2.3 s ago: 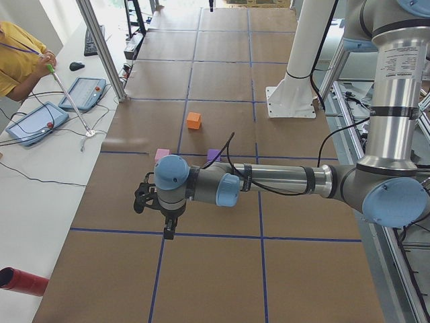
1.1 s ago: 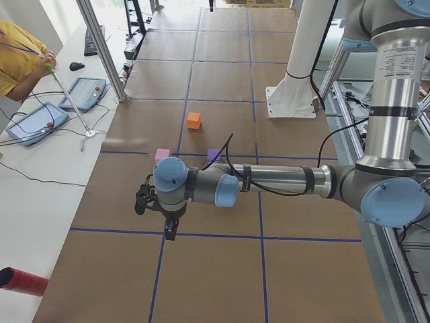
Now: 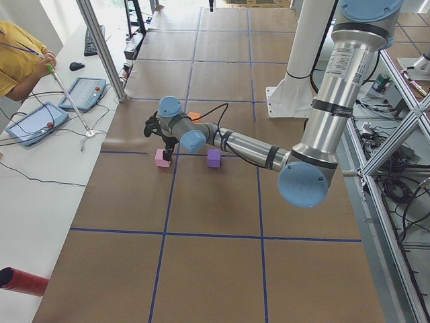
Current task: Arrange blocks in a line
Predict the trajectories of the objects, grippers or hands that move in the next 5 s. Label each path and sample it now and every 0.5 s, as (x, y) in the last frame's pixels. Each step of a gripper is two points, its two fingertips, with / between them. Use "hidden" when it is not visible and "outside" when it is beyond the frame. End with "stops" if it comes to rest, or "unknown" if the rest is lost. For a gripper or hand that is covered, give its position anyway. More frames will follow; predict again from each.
orange block: (193, 120) (193, 120) (193, 120) (193, 120) (193, 120) (193, 120) (193, 120) (193, 121) (191, 124) (189, 127) (190, 144)
robot's left gripper: (169, 161)/(176, 145) (183, 133)/(187, 119) (191, 122)/(195, 110) (191, 122)/(195, 110) (189, 122)/(194, 111) (190, 124)/(194, 114) (190, 128)/(195, 117) (191, 126)/(194, 119) (190, 117)/(194, 111) (184, 133)/(188, 126) (186, 154)/(189, 146)

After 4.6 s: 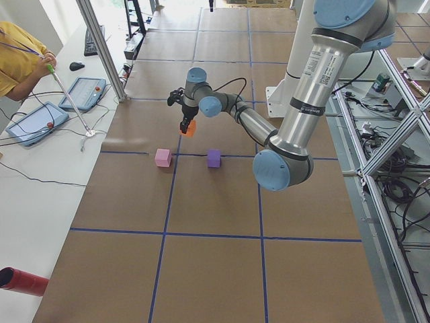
orange block: (188, 128) (191, 148) (190, 156) (186, 156) (185, 157) stops
robot's left gripper: (183, 138)/(187, 131) (187, 155)/(190, 147) (187, 162)/(189, 154) (184, 162)/(187, 153) (183, 163)/(185, 154) (183, 165)/(185, 157) (182, 167)/(185, 156) (180, 163)/(183, 149) (171, 156)/(174, 141) (159, 171)/(167, 155) (142, 207)/(156, 188)

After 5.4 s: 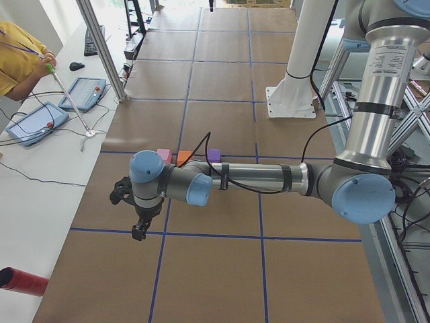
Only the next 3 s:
robot's left gripper: (143, 237)/(156, 215) (157, 250)/(163, 225) (166, 246)/(168, 220) (170, 235)/(172, 211) (169, 232)/(172, 208) (170, 236)/(177, 212) (174, 233)/(180, 210)

